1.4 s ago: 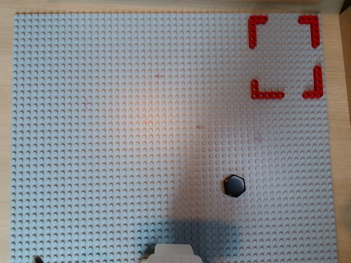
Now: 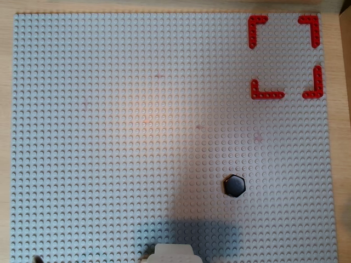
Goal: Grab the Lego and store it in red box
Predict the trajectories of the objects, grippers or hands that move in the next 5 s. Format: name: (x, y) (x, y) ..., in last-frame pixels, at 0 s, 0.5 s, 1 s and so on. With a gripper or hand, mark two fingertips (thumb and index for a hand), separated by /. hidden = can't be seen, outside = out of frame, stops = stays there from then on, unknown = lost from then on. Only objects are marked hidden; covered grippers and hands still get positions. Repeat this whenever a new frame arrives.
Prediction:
black hexagonal Lego piece: (235, 186) (235, 186) (235, 186) (235, 186) (231, 179) (200, 156) (131, 118) (90, 95) stops
human hand: outside outside outside (33, 185)/(72, 168) (99, 166)/(146, 164) (164, 147)/(220, 159) outside outside outside outside outside

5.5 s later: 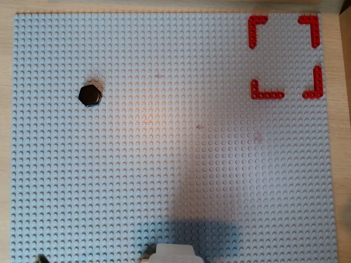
white robot gripper: outside outside outside (98, 135)/(111, 131) (99, 125)/(113, 121) (101, 108)/(117, 104) (103, 91)/(120, 87) (100, 85)/(118, 81) (94, 87)/(113, 82) (89, 88)/(111, 83) (86, 90)/(113, 85)

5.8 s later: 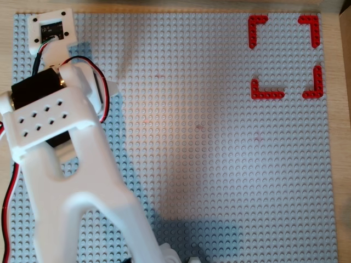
white robot gripper: (82, 93)/(117, 88) (82, 93)/(113, 87) (83, 95)/(110, 88) (86, 102)/(112, 96) (87, 108)/(112, 103) (83, 110)/(110, 106) (80, 111)/(109, 109) (78, 110)/(105, 108) (76, 107)/(100, 104) (75, 105)/(96, 101) (82, 91)/(105, 87)

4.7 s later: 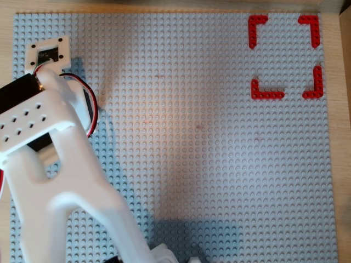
white robot gripper: (75, 104)/(94, 99) (88, 83)/(112, 79) (197, 70)/(221, 73) (282, 60)/(305, 68) (274, 62)/(297, 70) (262, 65)/(285, 73) (241, 73)/(259, 80) (228, 77)/(243, 84) outside outside outside

